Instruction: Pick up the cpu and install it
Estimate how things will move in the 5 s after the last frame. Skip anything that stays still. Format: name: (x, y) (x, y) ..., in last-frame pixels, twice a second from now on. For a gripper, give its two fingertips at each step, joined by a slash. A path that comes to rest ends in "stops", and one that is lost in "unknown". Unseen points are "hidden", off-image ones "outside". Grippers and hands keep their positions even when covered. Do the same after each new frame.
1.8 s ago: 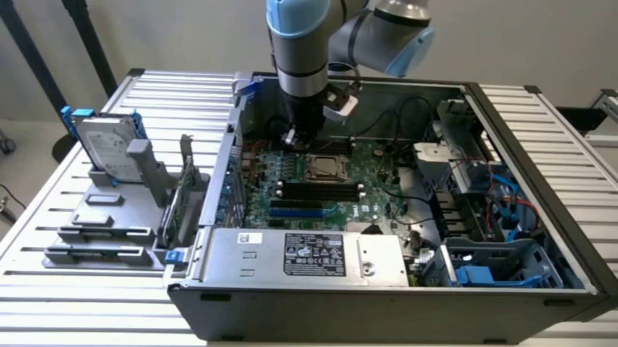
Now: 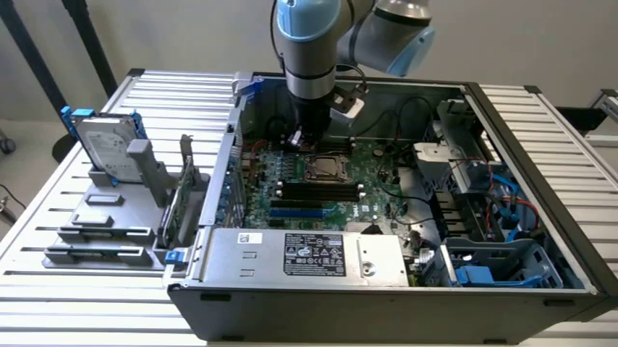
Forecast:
gripper: (313, 153)/(313, 153) (314, 153)/(314, 153) (316, 154)/(316, 154) (317, 154)/(317, 154) (319, 154)/(319, 154) (321, 154)/(321, 154) (324, 155)/(324, 155) (327, 155)/(327, 155) stops

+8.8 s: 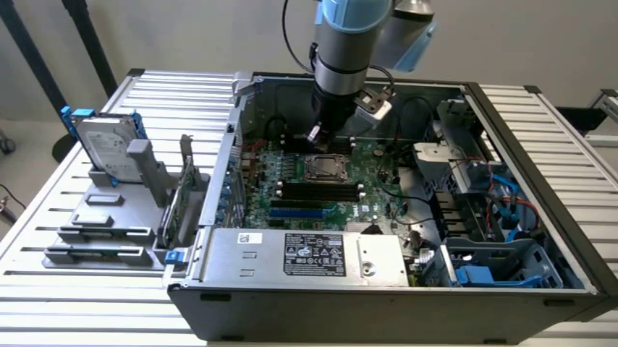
gripper: (323, 151)/(324, 151) (322, 151)/(322, 151) (320, 154)/(320, 154) (315, 156)/(315, 156) (311, 159)/(312, 159) (311, 161)/(311, 161) (311, 161)/(311, 161) (310, 165)/(310, 165) (308, 168)/(308, 168) stops

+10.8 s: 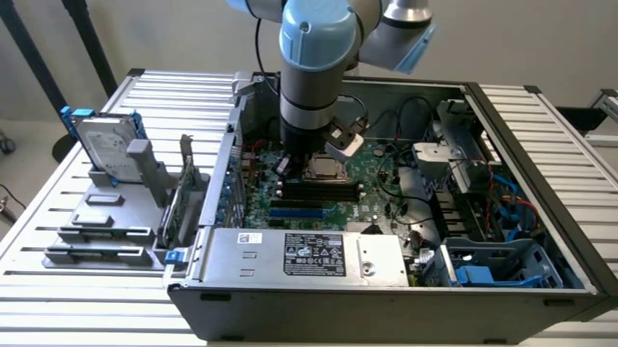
gripper: (299, 176)/(299, 176) (299, 168)/(299, 167) (299, 162)/(299, 162) (298, 158)/(299, 157) stops

